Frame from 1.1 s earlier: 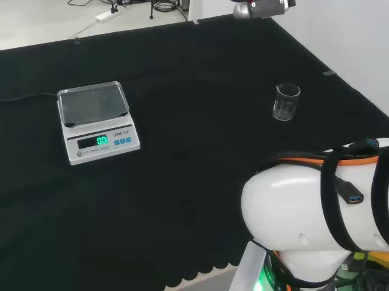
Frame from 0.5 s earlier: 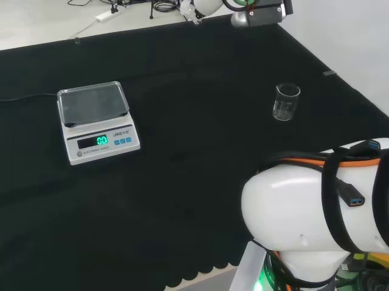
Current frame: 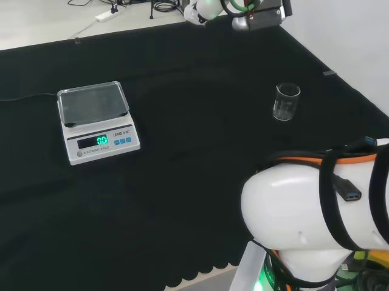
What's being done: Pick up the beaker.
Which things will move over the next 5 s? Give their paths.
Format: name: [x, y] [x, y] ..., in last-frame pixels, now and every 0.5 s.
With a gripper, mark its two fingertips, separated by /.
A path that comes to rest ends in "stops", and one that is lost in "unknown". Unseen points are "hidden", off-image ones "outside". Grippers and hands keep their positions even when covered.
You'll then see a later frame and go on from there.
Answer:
robot gripper: [190, 16]/[208, 0] [207, 35]/[225, 2] [223, 48]/[239, 12] [239, 60]/[252, 25] [254, 72]/[266, 38] [262, 79]/[273, 47] [271, 85]/[282, 57] [271, 98]/[281, 71] [269, 107]/[279, 81] [275, 111]/[282, 89] [275, 112]/[284, 94]

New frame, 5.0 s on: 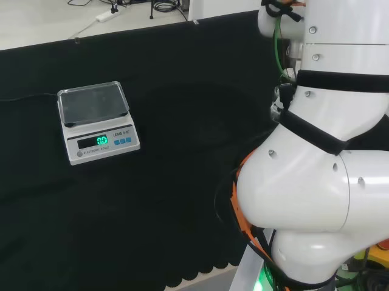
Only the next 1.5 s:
clear glass beaker: [284, 102] [280, 104] [278, 100] [276, 94]
robot gripper: [275, 112]/[284, 94] [271, 112]/[281, 95] [270, 109]/[279, 92] [268, 102]/[278, 85]

